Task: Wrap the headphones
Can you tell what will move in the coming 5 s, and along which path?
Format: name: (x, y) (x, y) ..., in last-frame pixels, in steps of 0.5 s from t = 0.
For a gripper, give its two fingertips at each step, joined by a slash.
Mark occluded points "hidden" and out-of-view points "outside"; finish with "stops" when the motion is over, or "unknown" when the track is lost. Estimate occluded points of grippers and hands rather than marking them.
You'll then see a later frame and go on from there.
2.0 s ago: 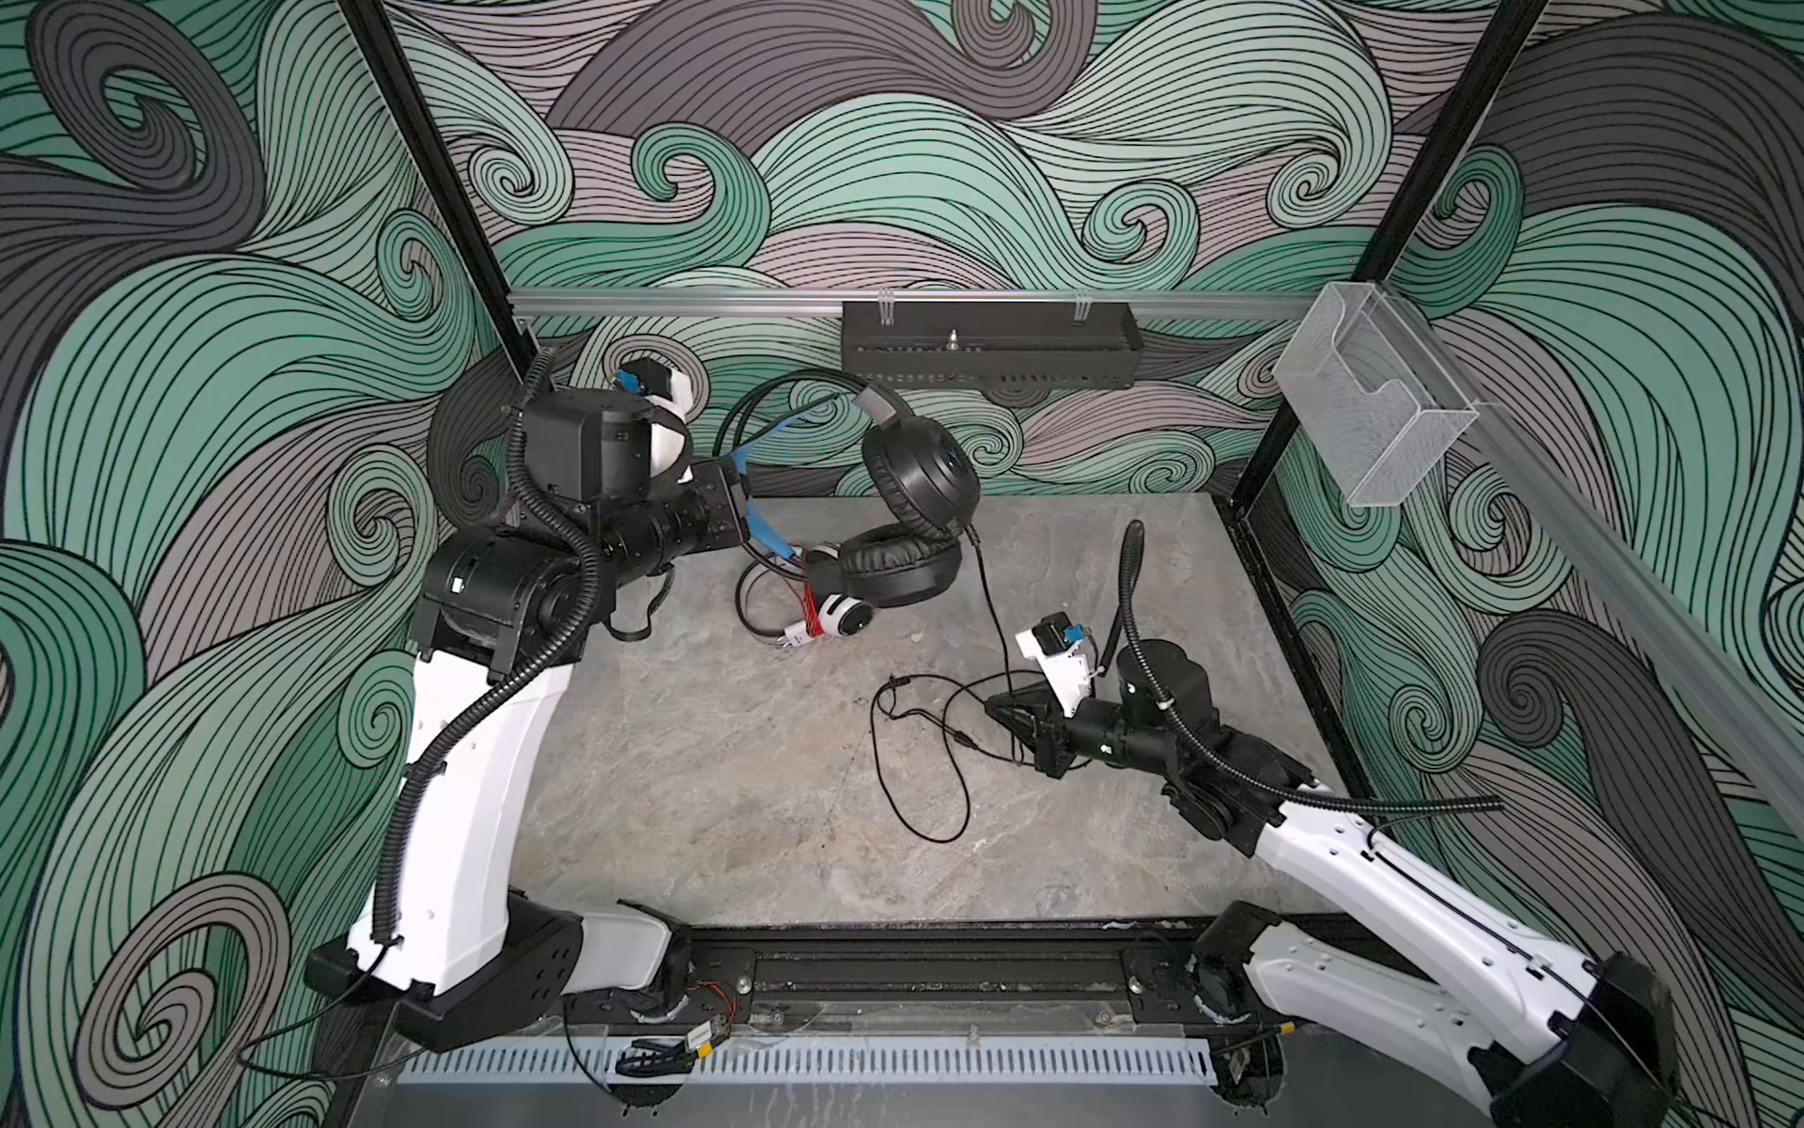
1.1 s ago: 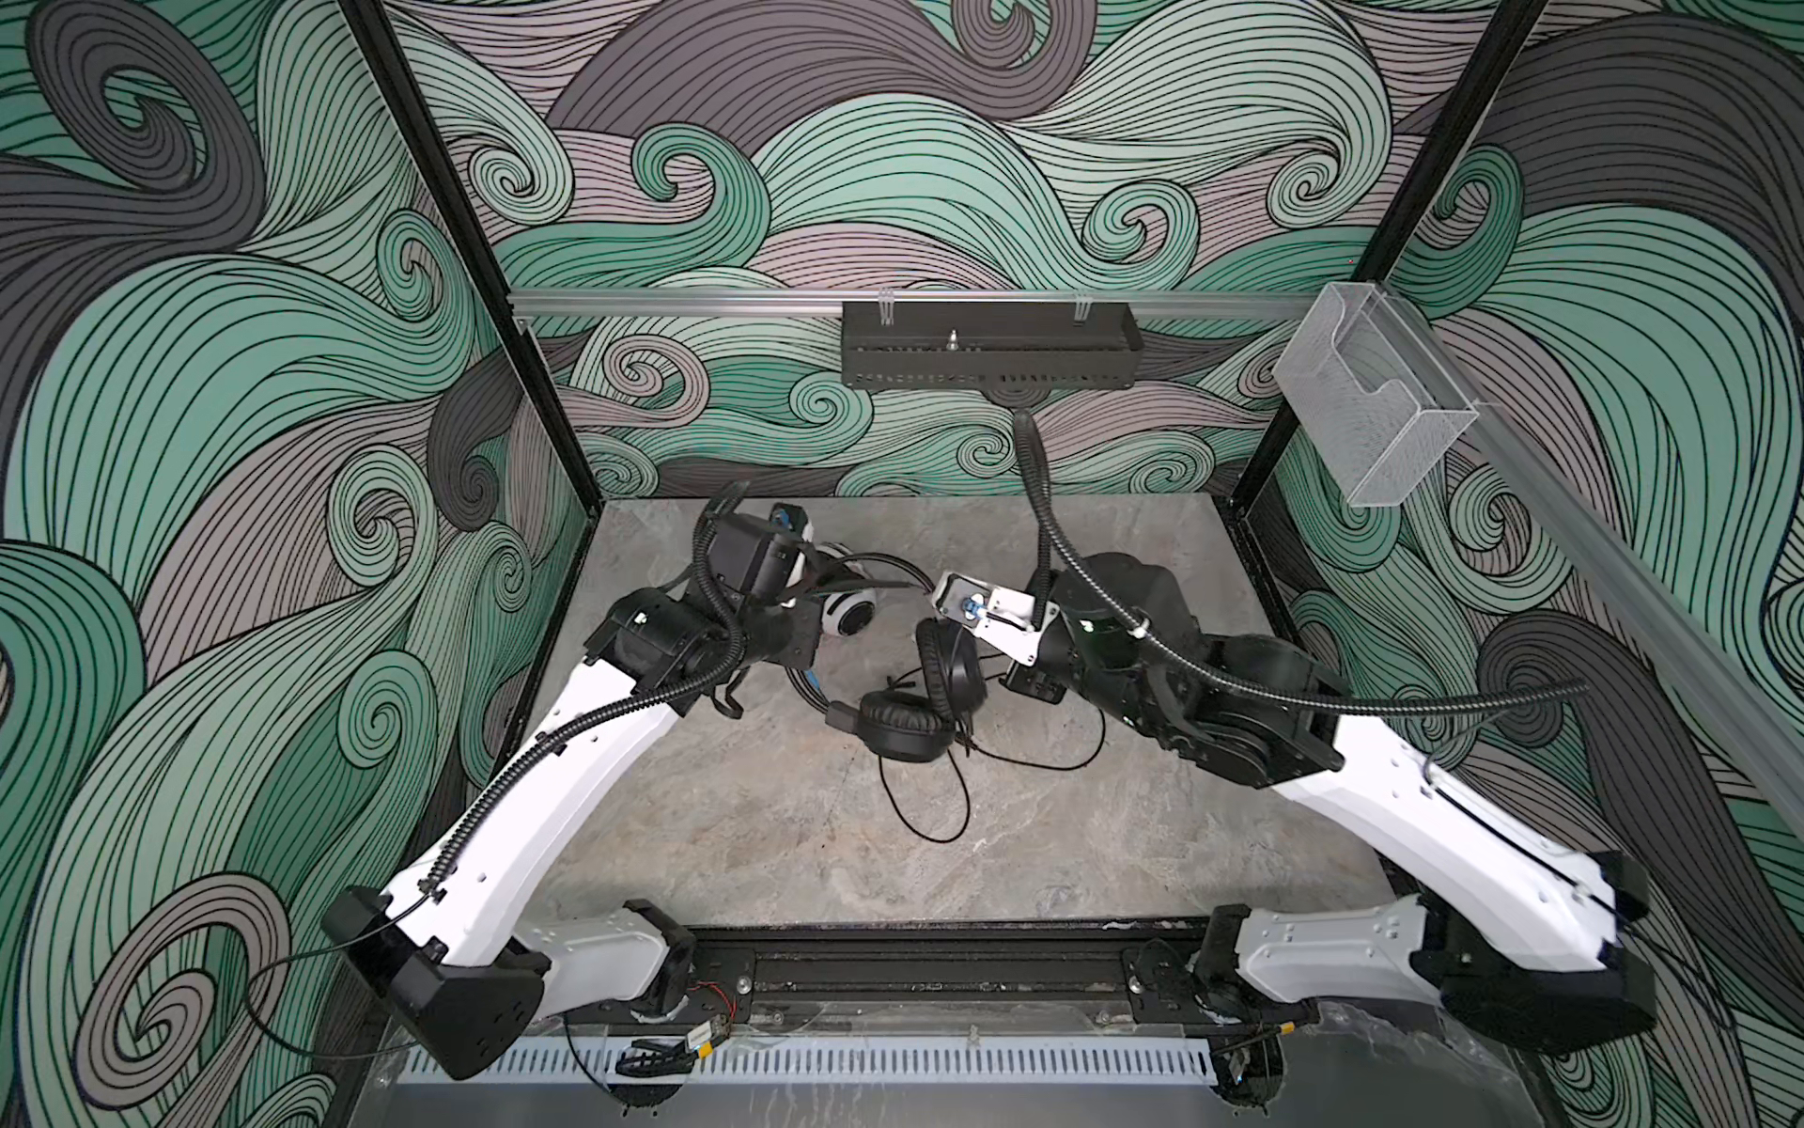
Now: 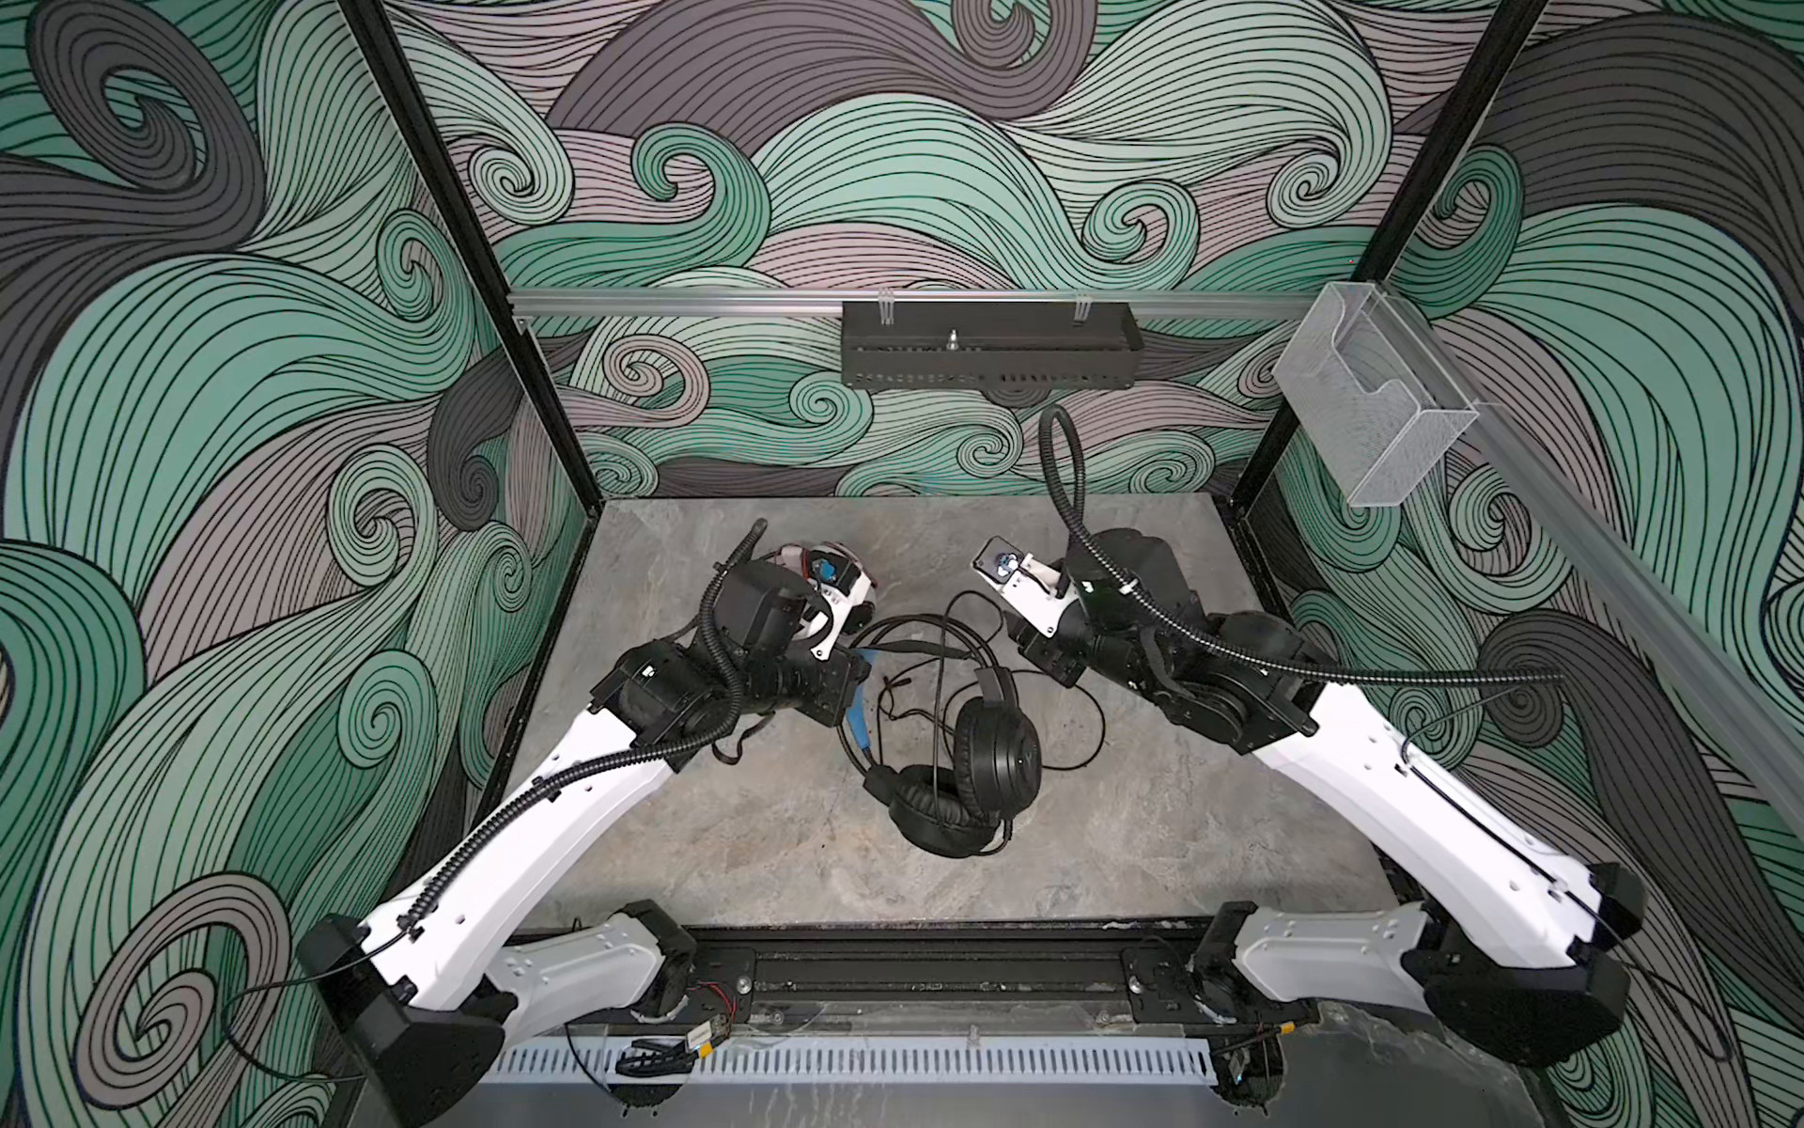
black and blue wired headphones: (950, 747) (953, 713) (961, 707) (970, 702) (977, 694) (990, 681) (1019, 633) (1030, 550) (1007, 483) (990, 401) (983, 395)
robot's left gripper: (865, 670)/(868, 671) (857, 616)/(860, 617) (861, 609)/(865, 611) (876, 607)/(879, 609) (873, 600)/(876, 601) (887, 596)/(890, 598) (913, 549)/(916, 550) (916, 489)/(920, 489) (884, 458)/(887, 457) (842, 411)/(845, 409) (851, 408)/(855, 406)
robot's right gripper: (1009, 613)/(1033, 579) (1002, 607)/(1039, 569) (933, 603)/(960, 566) (914, 588)/(924, 575) (980, 550)/(982, 549) (978, 561)/(988, 554) (927, 570)/(945, 555) (910, 574)/(926, 562) (914, 617)/(921, 613) (922, 654)/(926, 652) (913, 683)/(915, 682)

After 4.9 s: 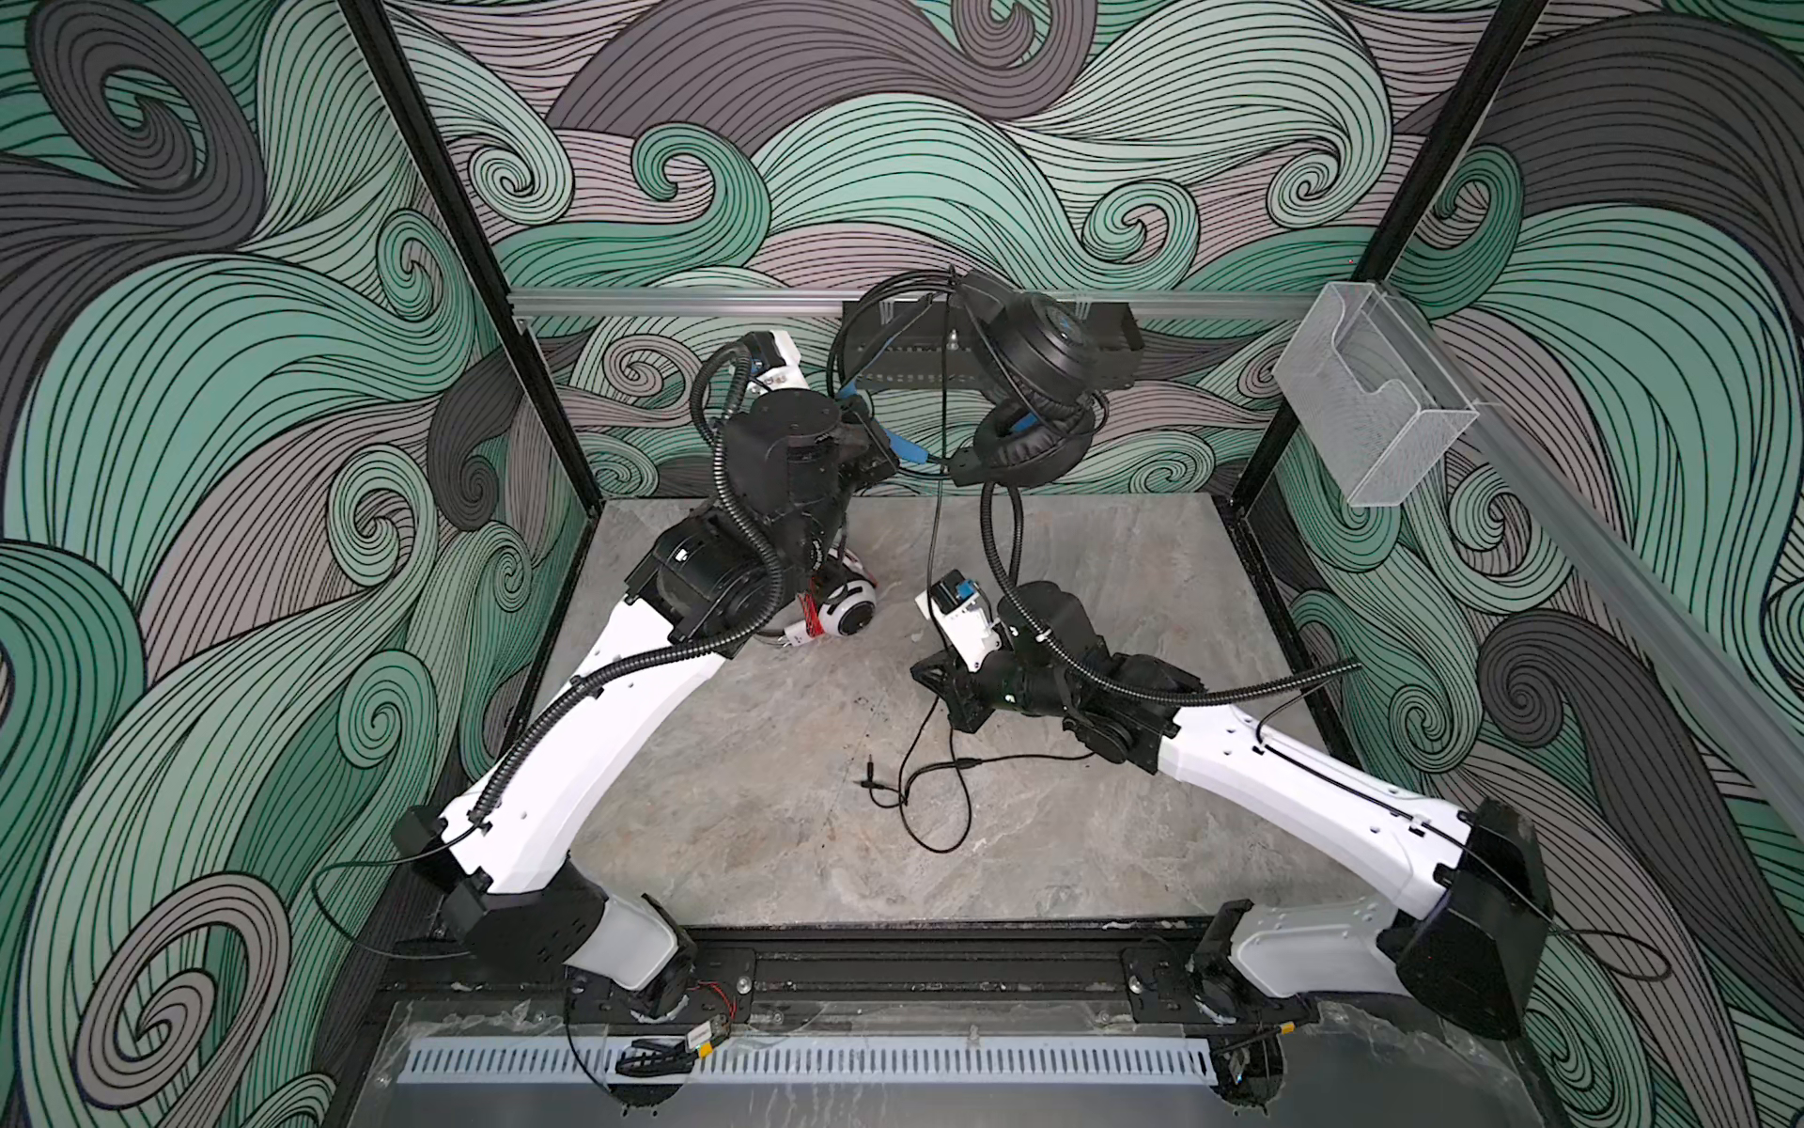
black and blue wired headphones: (987, 381) (968, 451) (943, 535) (931, 594) (929, 635) (928, 666) (932, 634) (946, 574) (964, 542) (973, 527) (977, 508)
robot's left gripper: (855, 405)/(858, 403) (833, 430)/(836, 429) (844, 511)/(848, 511) (840, 551)/(844, 552) (834, 583)/(837, 584) (828, 596)/(831, 597) (828, 599)/(831, 599) (818, 526)/(822, 526) (836, 509)/(839, 508) (840, 510)/(843, 509) (850, 497)/(853, 497)
robot's right gripper: (913, 673)/(915, 672) (923, 695)/(925, 693) (956, 653)/(958, 650) (970, 613)/(972, 610) (928, 622)/(930, 617) (1026, 577)/(1033, 566) (1035, 652)/(1077, 602) (1032, 661)/(1084, 613) (946, 624)/(983, 586) (918, 593)/(947, 571) (904, 609)/(918, 598)

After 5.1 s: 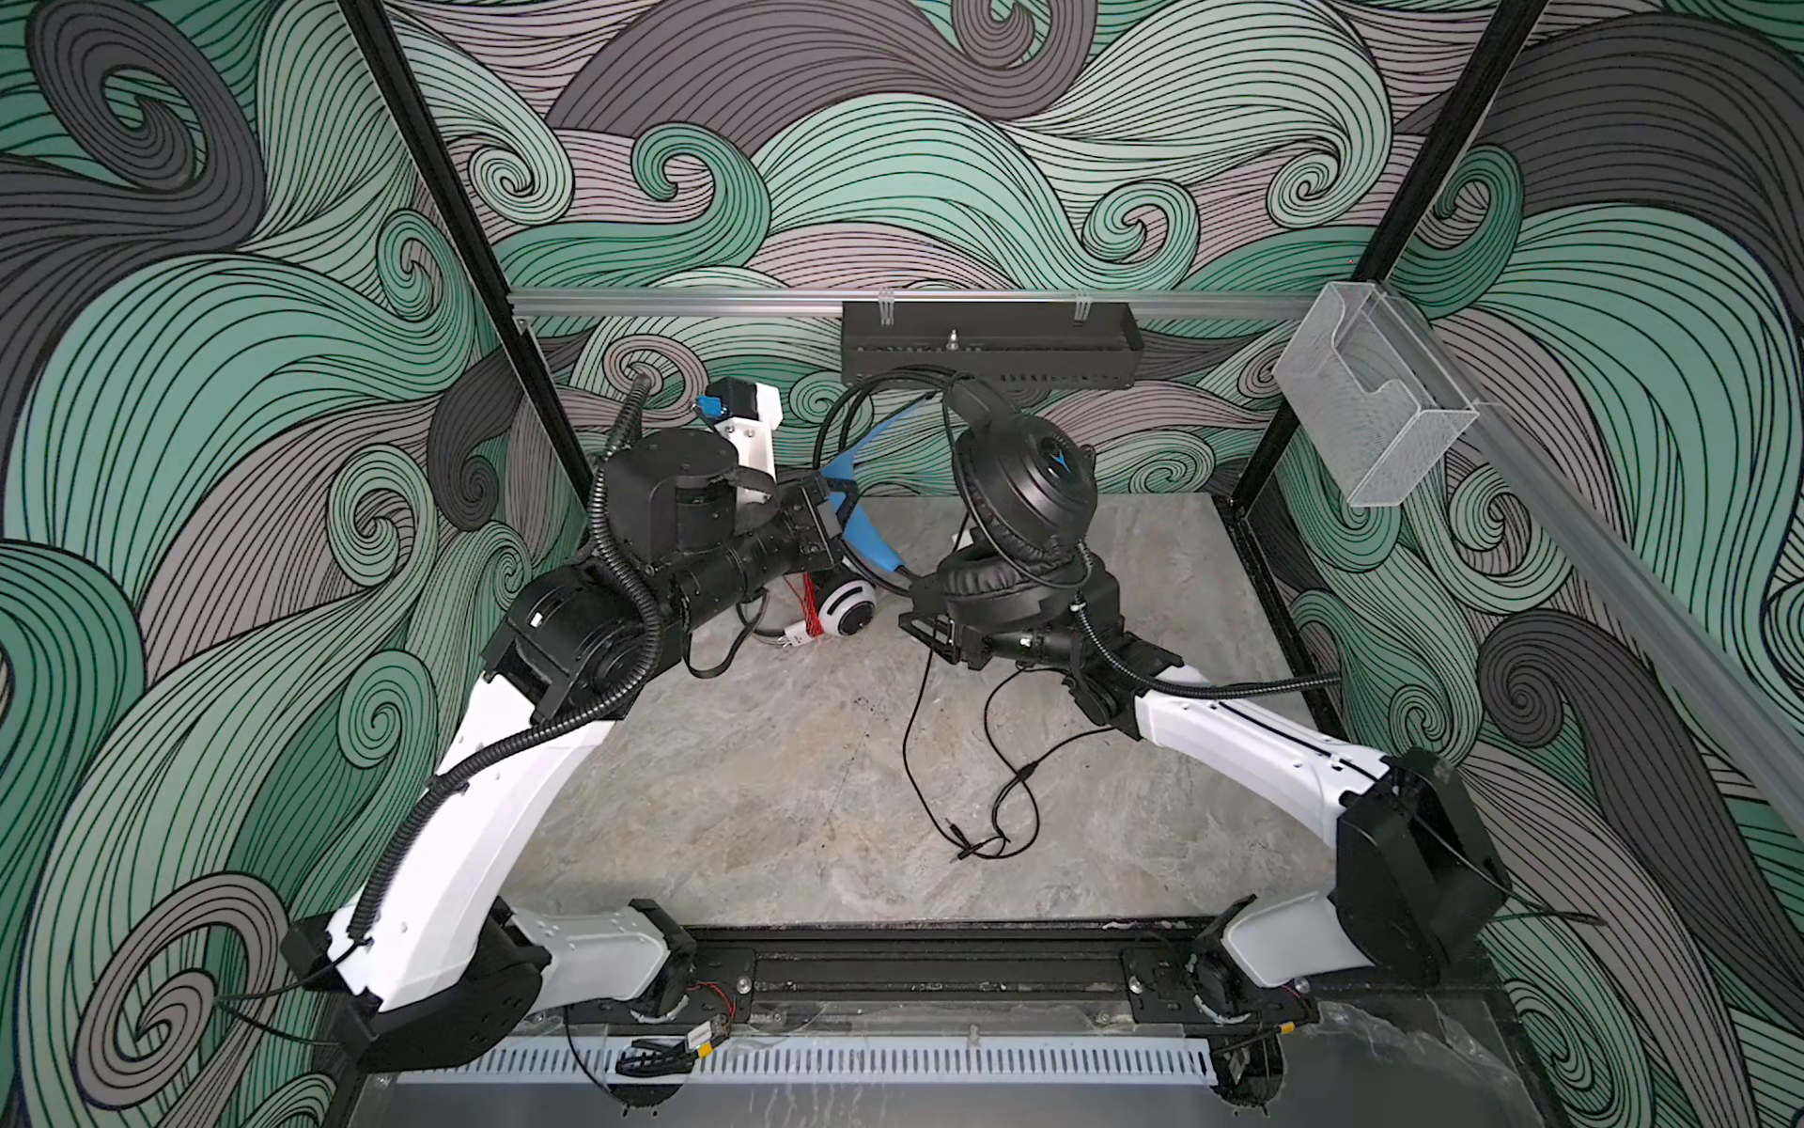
black and blue wired headphones: (978, 505) (960, 475) (942, 446) (926, 436) (911, 427) (886, 421) (859, 427) (885, 567) (890, 691) (914, 724) (937, 728)
robot's left gripper: (853, 492)/(856, 491) (850, 459)/(853, 458) (821, 461)/(824, 460) (825, 459)/(828, 458) (821, 463)/(823, 461) (778, 460)/(780, 458) (750, 465)/(752, 463) (791, 546)/(794, 546) (801, 618)/(804, 619) (819, 645)/(822, 647) (843, 652)/(845, 654)
robot's right gripper: (900, 620)/(913, 611) (893, 665)/(900, 661) (901, 683)/(911, 676) (895, 678)/(906, 671) (895, 678)/(895, 677) (904, 721)/(905, 720) (904, 767)/(905, 764) (930, 707)/(931, 703) (939, 662)/(940, 658) (998, 639)/(999, 636) (997, 637)/(1002, 629)

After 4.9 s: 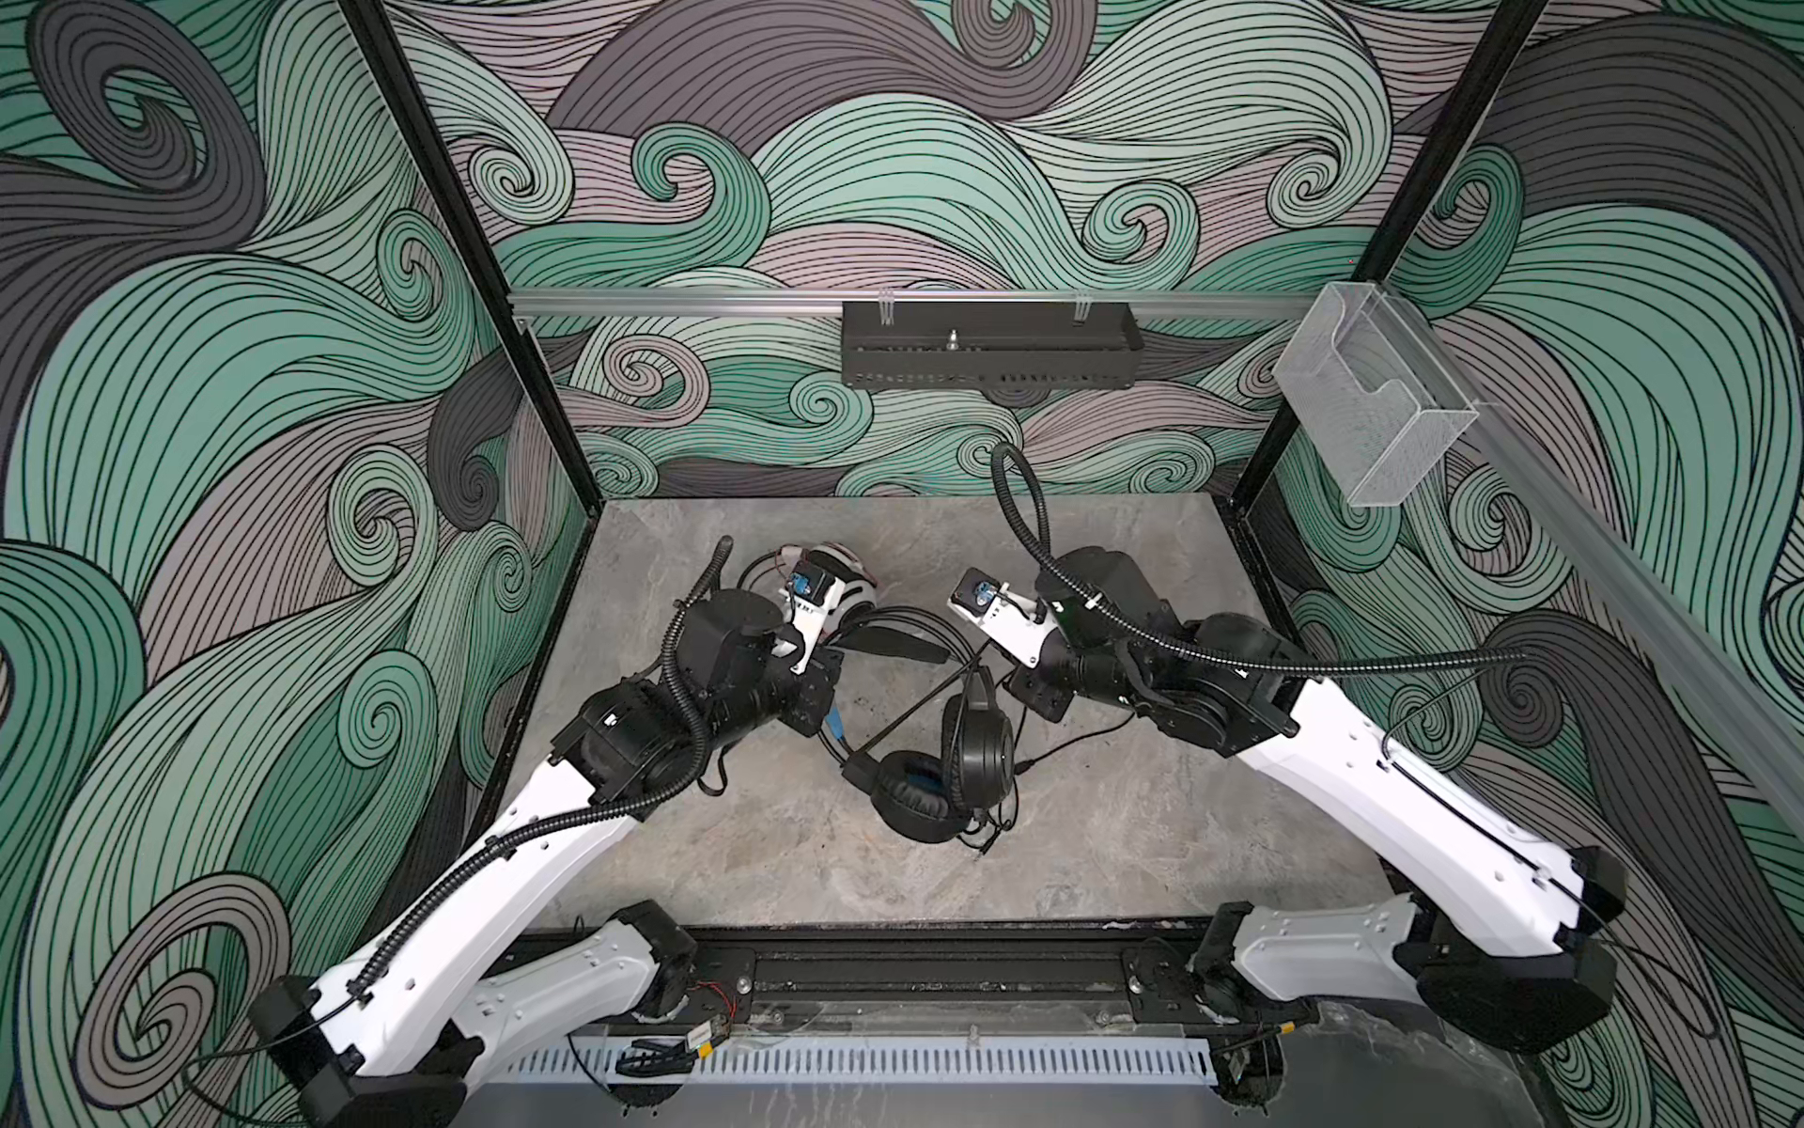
black and blue wired headphones: (930, 736) (956, 705) (992, 654) (1000, 546) (977, 436) (973, 372) (996, 348) (987, 389) (1000, 537) (1005, 614) (1018, 677)
robot's left gripper: (839, 657)/(841, 658) (859, 602)/(862, 603) (888, 554)/(890, 556) (884, 472)/(887, 473) (846, 416)/(849, 415) (841, 393)/(843, 391) (877, 384)/(879, 382) (863, 403)/(866, 402) (896, 496)/(899, 496) (911, 573)/(914, 573) (920, 626)/(923, 627)
robot's right gripper: (998, 642)/(1001, 638) (982, 627)/(996, 606) (954, 619)/(973, 595) (958, 620)/(967, 610) (961, 637)/(964, 634) (963, 647)/(964, 647) (948, 659)/(950, 658) (952, 660)/(954, 659) (976, 625)/(977, 623) (988, 614)/(989, 613) (950, 621)/(952, 619)

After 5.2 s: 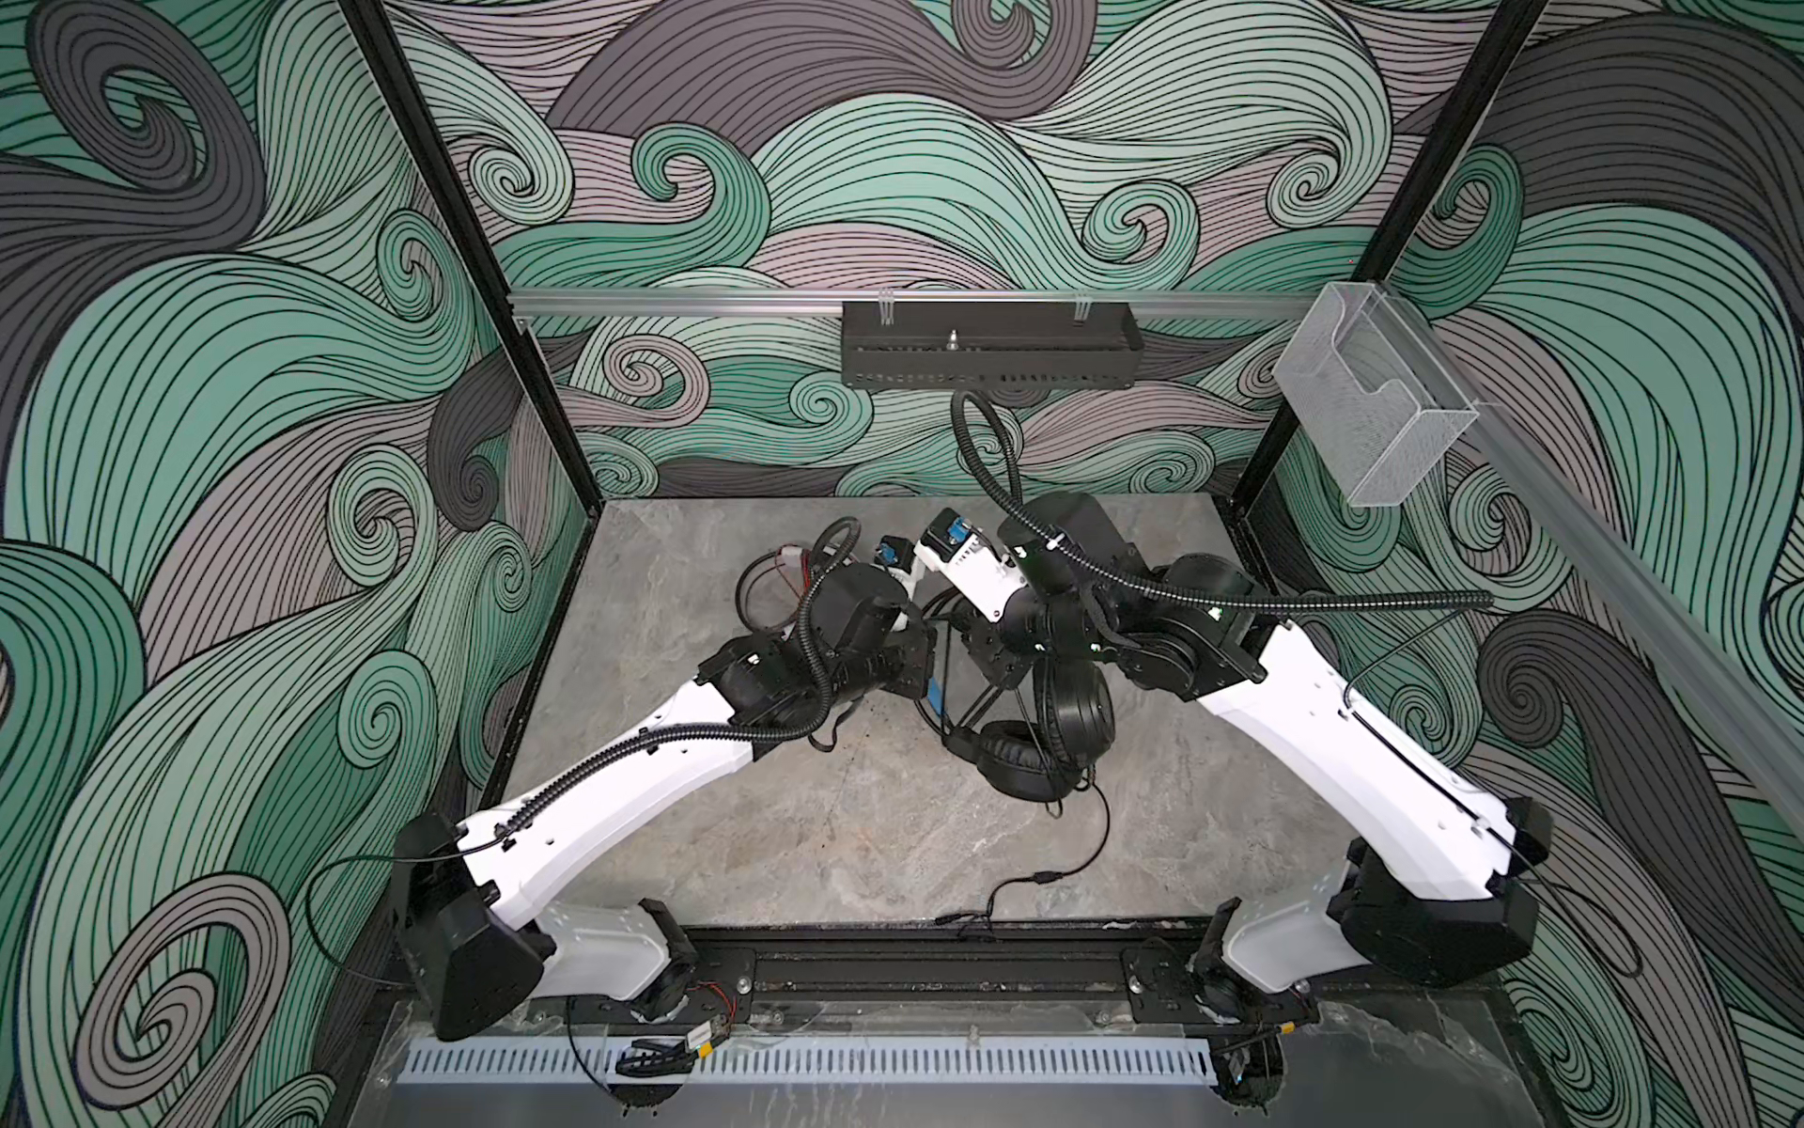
black and blue wired headphones: (1026, 699) (1026, 685) (994, 661) (956, 670) (932, 688) (941, 690) (961, 675) (995, 651) (1050, 537) (1078, 425) (1044, 361)
robot's left gripper: (929, 640)/(931, 641) (934, 646)/(937, 647) (884, 601)/(887, 602) (839, 573)/(842, 575) (834, 601)/(836, 603) (847, 598)/(850, 600) (865, 599)/(868, 601) (897, 548)/(900, 549) (936, 458)/(939, 458) (961, 409)/(963, 408) (920, 382)/(922, 381)
robot's right gripper: (956, 619)/(957, 617) (969, 605)/(970, 603) (1006, 596)/(1008, 594) (1015, 582)/(1017, 580) (1045, 559)/(1051, 552) (1070, 563)/(1072, 561) (1061, 567)/(1063, 565) (1015, 567)/(1030, 556) (1001, 544)/(1007, 540) (976, 562)/(984, 558) (950, 596)/(952, 596)

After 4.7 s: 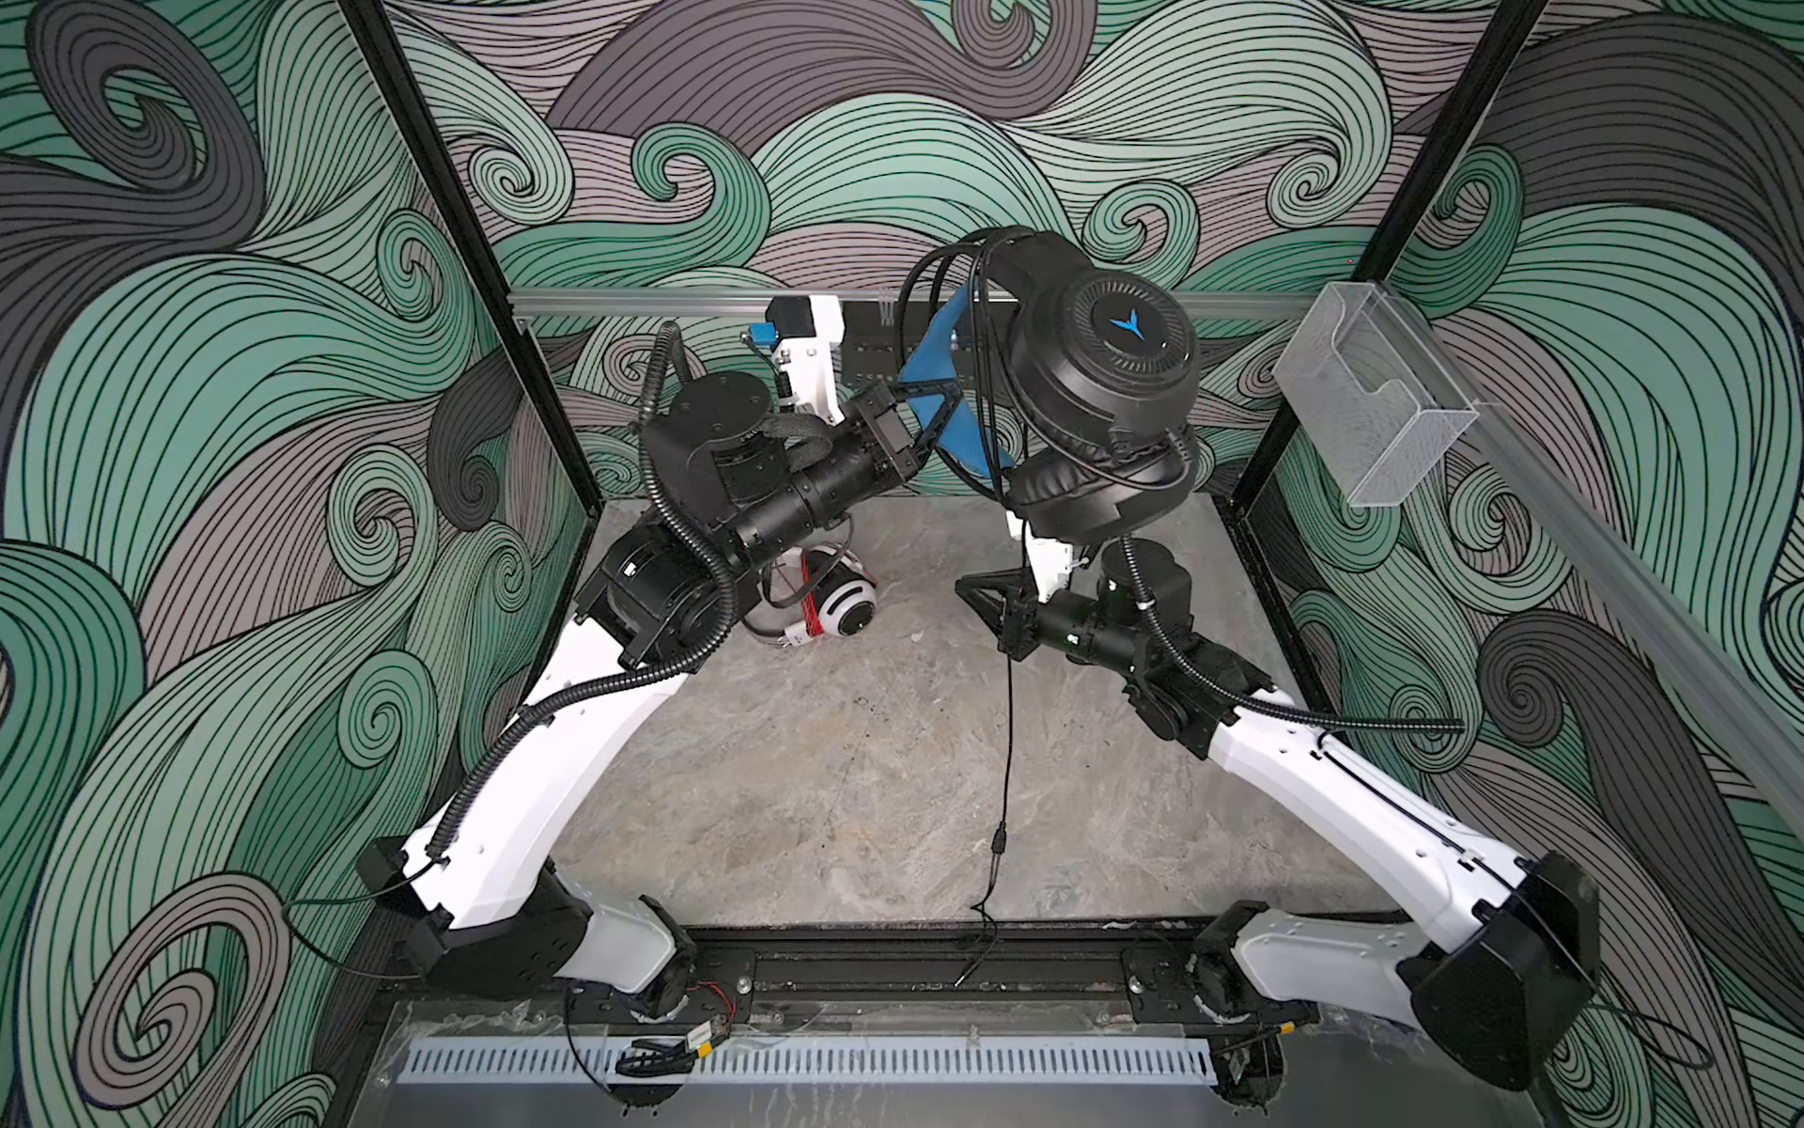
black and blue wired headphones: (1074, 384) (1018, 341) (981, 410) (945, 479) (937, 553) (931, 612) (922, 680) (929, 680) (941, 675) (960, 658) (995, 609)
robot's left gripper: (952, 390)/(954, 389) (892, 377)/(894, 375) (845, 393)/(848, 391) (816, 449)/(819, 448) (840, 513)/(843, 513) (836, 553)/(839, 554) (842, 593)/(845, 595) (845, 601)/(848, 603) (856, 585)/(859, 587) (872, 565)/(875, 567) (888, 529)/(890, 530)
robot's right gripper: (958, 585)/(963, 581) (947, 607)/(948, 607) (923, 636)/(925, 635) (897, 645)/(898, 644) (952, 616)/(953, 614) (959, 610)/(960, 607) (951, 592)/(954, 585) (1003, 572)/(1005, 568) (1032, 596)/(1040, 586) (1027, 603)/(1043, 589) (1016, 591)/(1034, 577)

